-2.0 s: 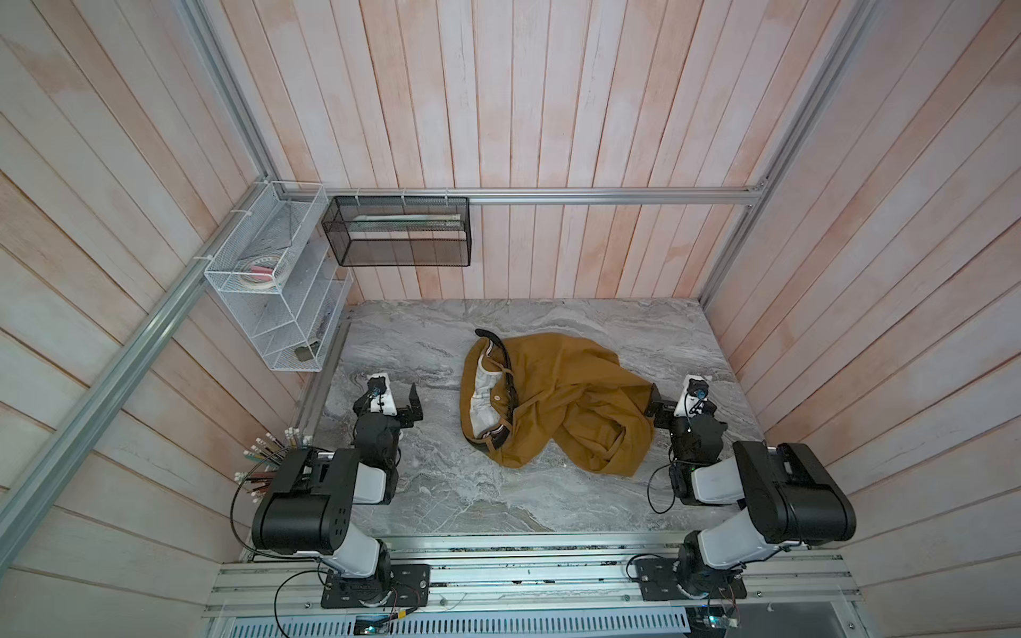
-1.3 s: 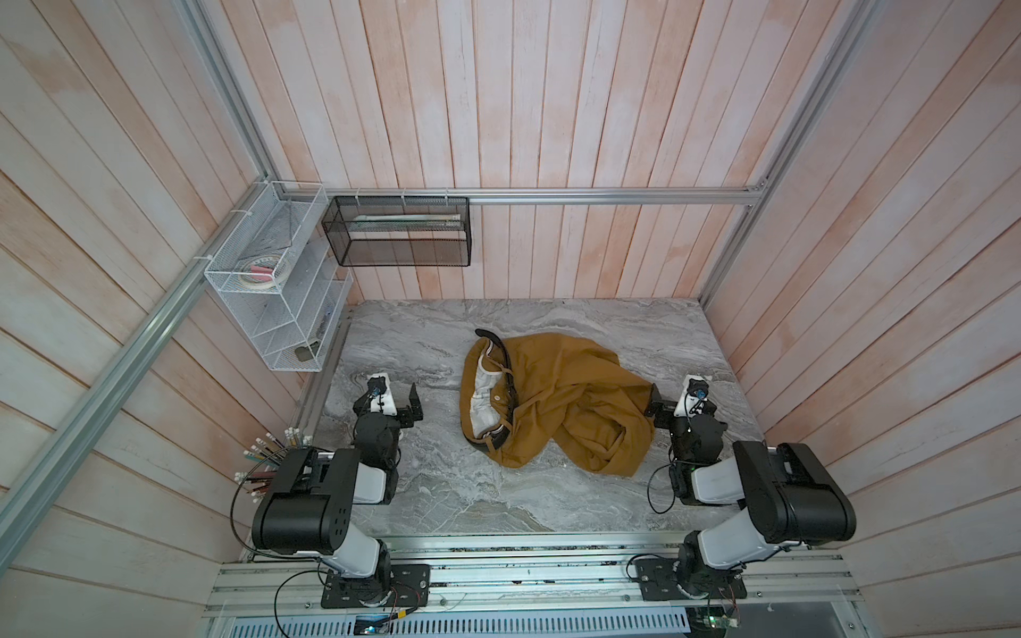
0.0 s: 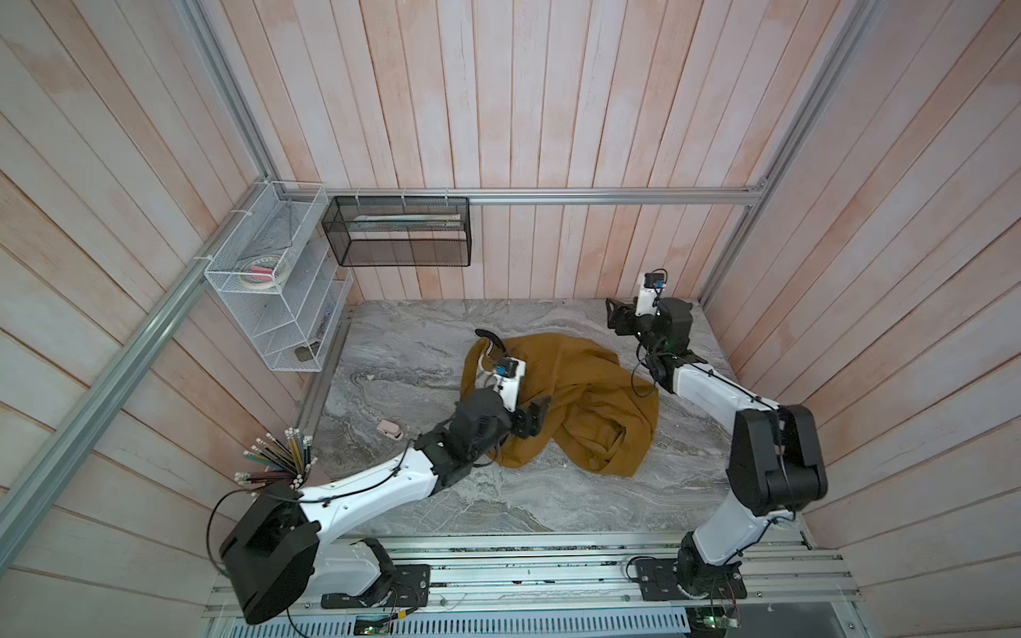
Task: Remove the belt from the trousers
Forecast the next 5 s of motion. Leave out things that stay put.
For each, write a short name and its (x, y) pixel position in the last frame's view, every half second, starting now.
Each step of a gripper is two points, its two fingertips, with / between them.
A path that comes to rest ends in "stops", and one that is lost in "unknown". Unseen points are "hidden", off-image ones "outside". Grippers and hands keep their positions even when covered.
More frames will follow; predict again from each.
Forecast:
mustard brown trousers: (557, 400) (554, 399) (547, 408) (541, 416) (541, 416) (541, 416) (545, 415) stops
black belt: (499, 389) (496, 383) (494, 369) (491, 356) (491, 356) (491, 356) (497, 346) (502, 358) stops
robot's left gripper: (517, 385)/(546, 396) (510, 428)/(528, 421) (478, 404)/(495, 394) (474, 362)/(499, 365) (468, 371)/(486, 379) (480, 382)/(485, 384) (509, 351)/(513, 353) (519, 363)/(523, 364) stops
robot's right gripper: (608, 299)/(634, 299) (556, 377)/(571, 374) (539, 413)/(552, 408) (559, 379)/(578, 374) (555, 388)/(574, 382) (554, 378)/(573, 371) (567, 344)/(592, 330) (553, 345)/(576, 323) (535, 350)/(554, 324) (531, 357)/(547, 333) (523, 345)/(526, 340)

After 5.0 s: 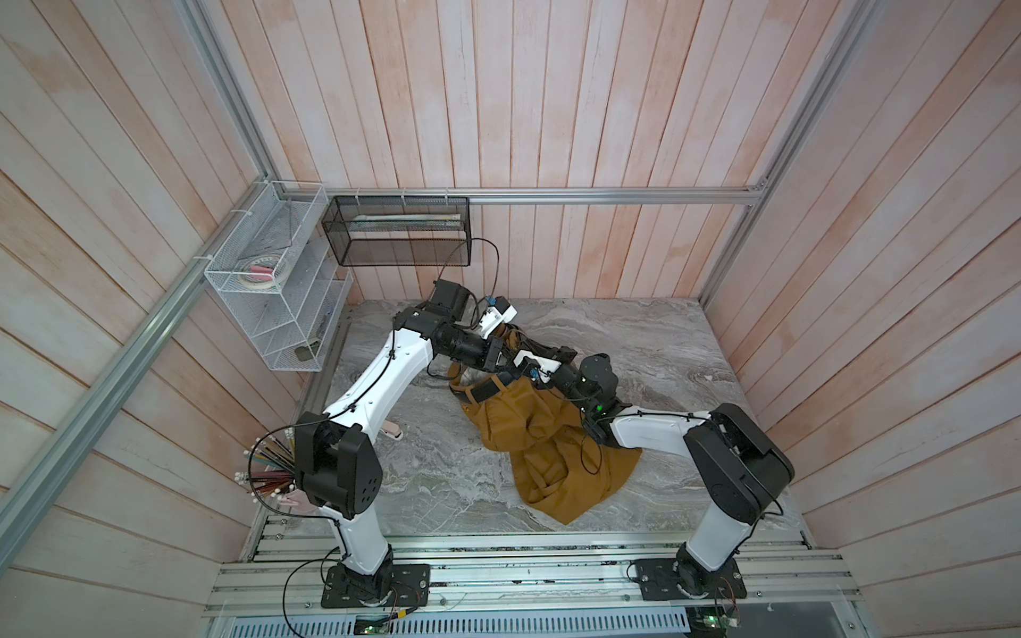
mustard brown trousers: (550, 421) (558, 423) (573, 428) (581, 427) (584, 428) (584, 429) (584, 429) (581, 431) (565, 429) stops
black belt: (501, 365) (518, 352) (538, 335) (558, 329) (567, 332) (571, 332) (574, 332) (563, 332) (552, 316) stops
robot's left gripper: (519, 367)/(523, 368) (471, 340)/(493, 343) (537, 376)/(558, 379) (519, 361)/(535, 356) (537, 354)/(564, 366) (538, 329)/(567, 343) (542, 320)/(570, 336) (544, 331)/(545, 332) (543, 301)/(545, 303) stops
robot's right gripper: (523, 345)/(526, 340) (553, 336)/(556, 334) (576, 334)/(579, 333) (601, 325)/(604, 325) (596, 344)/(598, 344) (594, 347)/(597, 347) (591, 345)/(594, 345) (583, 349)/(586, 349) (584, 347)/(603, 344) (574, 320)/(600, 311) (554, 317)/(580, 305)

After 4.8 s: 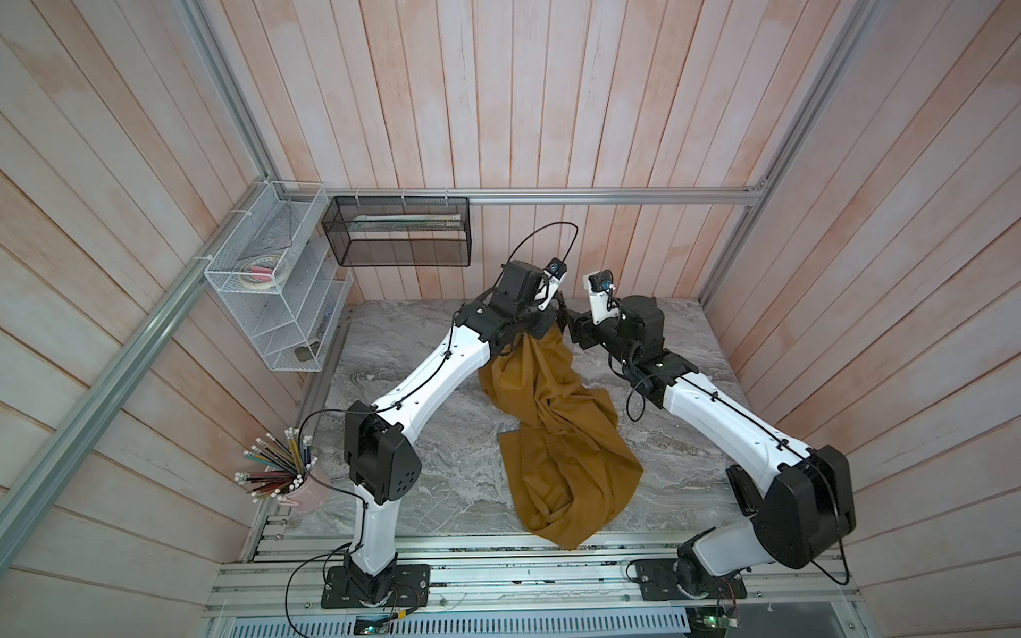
mustard brown trousers: (558, 429) (560, 430) (562, 431) (565, 430) (568, 416) (546, 392) (546, 407) stops
robot's left gripper: (545, 306)/(548, 308) (545, 316)/(548, 318) (529, 333)/(551, 349) (590, 451)/(605, 479) (563, 456)/(578, 477) (520, 409)/(542, 428) (540, 330)/(569, 344) (497, 346)/(522, 345) (516, 329)/(545, 344) (523, 298)/(552, 316) (539, 301)/(540, 302)
robot's right gripper: (563, 310)/(589, 300) (556, 322)/(578, 311) (562, 306)/(568, 304) (590, 300)/(596, 300) (592, 302)/(598, 302) (578, 301)/(584, 301) (574, 308)/(580, 308) (578, 315)/(583, 315) (561, 310)/(567, 309) (557, 314)/(562, 312) (554, 309)/(558, 307)

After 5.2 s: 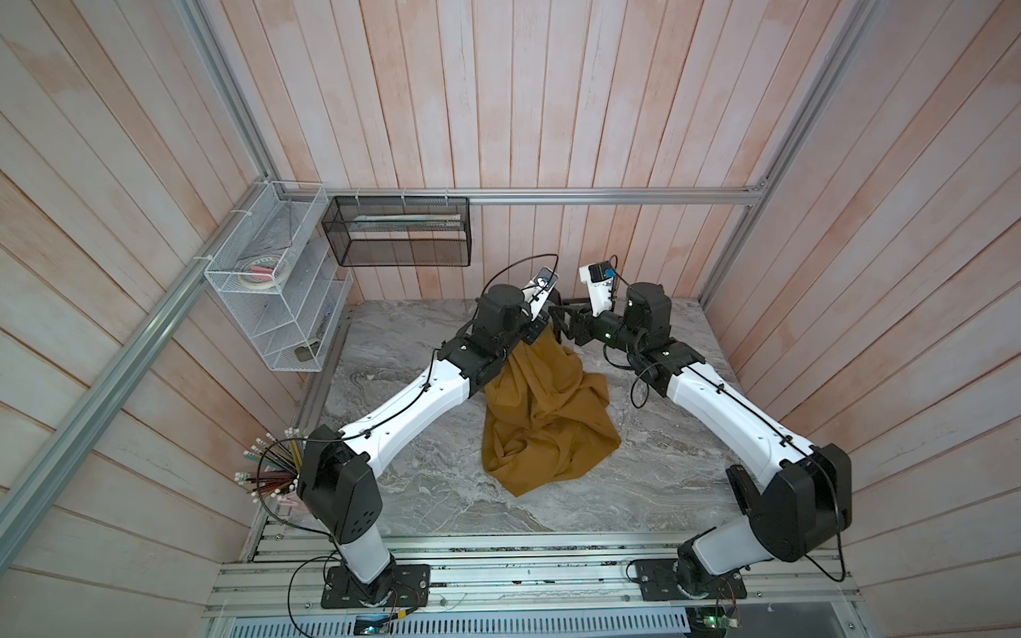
black belt: (536, 321) (533, 321) (533, 321) (533, 321) (533, 321) (533, 321) (533, 324) (530, 325) (525, 329) stops
robot's left gripper: (535, 295)/(536, 296) (531, 302)/(532, 303) (531, 305)/(532, 306) (532, 307)/(534, 308) (532, 308)/(533, 308) (533, 309)/(534, 310) (534, 311)/(536, 312) (535, 312)/(536, 313) (534, 321)/(535, 321) stops
robot's right gripper: (549, 309)/(562, 303) (567, 301)/(584, 293) (553, 312)/(571, 303) (548, 312)/(558, 306) (550, 311)/(555, 307) (548, 312)/(555, 308) (551, 311)/(552, 310) (550, 313)/(552, 312) (546, 321)/(549, 319) stops

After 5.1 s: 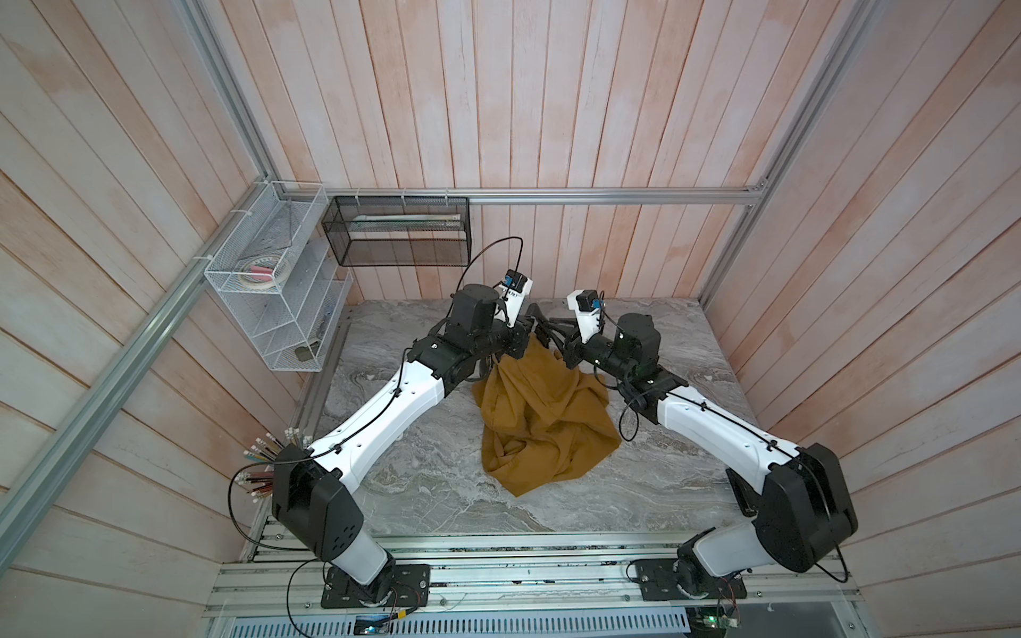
black belt: (518, 332) (516, 334) (516, 337) (518, 340) (522, 341) (532, 342) stops
robot's left gripper: (531, 321)/(532, 321) (528, 324)/(530, 325) (528, 322)/(529, 322) (527, 329)/(528, 330) (528, 331)/(536, 338) (541, 323)/(559, 345) (547, 314)/(558, 341) (549, 316)/(552, 327) (545, 322)/(546, 324) stops
robot's right gripper: (545, 326)/(551, 322) (546, 326)/(547, 325) (546, 329)/(551, 325) (548, 330)/(550, 328) (559, 335)/(561, 333) (565, 337)/(566, 335) (565, 339)/(566, 338) (566, 340)/(567, 339) (565, 335)/(565, 335) (561, 336)/(571, 330) (578, 326)/(593, 319)

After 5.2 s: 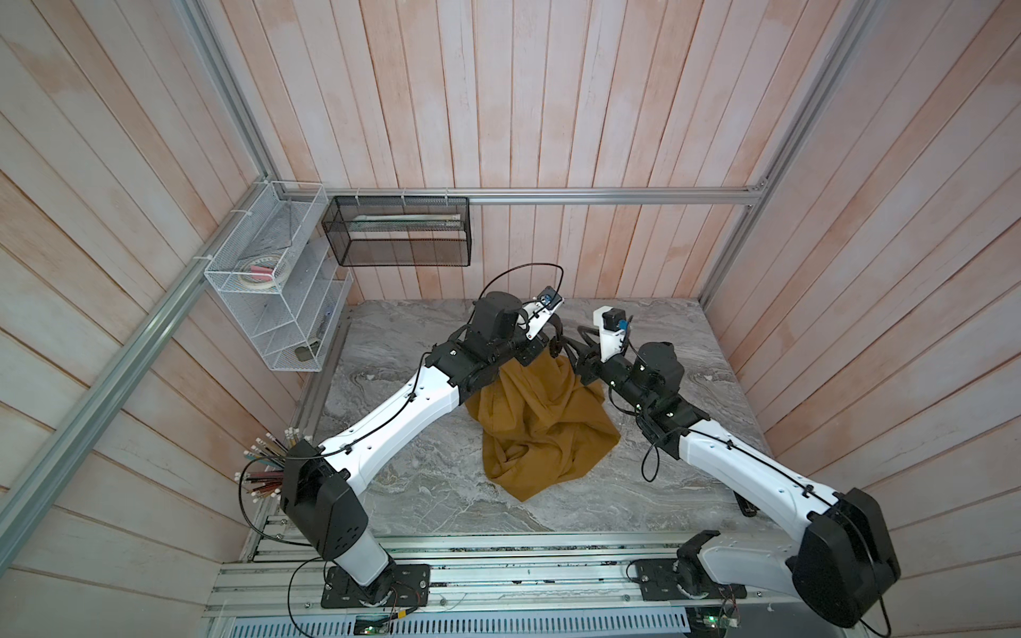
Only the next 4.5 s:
black belt: (530, 340) (530, 339) (529, 338) (525, 338) (520, 338) (516, 338) (514, 338) (513, 333) (514, 329) (517, 324)
robot's left gripper: (541, 322)/(542, 323) (543, 323)/(544, 324) (543, 323)/(545, 324) (543, 321)/(545, 322) (539, 325)/(541, 325) (536, 324)/(537, 325) (532, 321)/(533, 322) (531, 319)/(532, 319) (527, 299)/(528, 300) (531, 304)/(532, 304)
robot's right gripper: (562, 337)/(578, 328) (556, 336)/(568, 329) (559, 334)/(562, 332) (558, 331)/(560, 329) (555, 333)/(560, 330) (556, 333)/(557, 332) (556, 333)/(558, 332) (558, 334)/(559, 333) (564, 354)/(573, 350) (558, 353)/(576, 342)

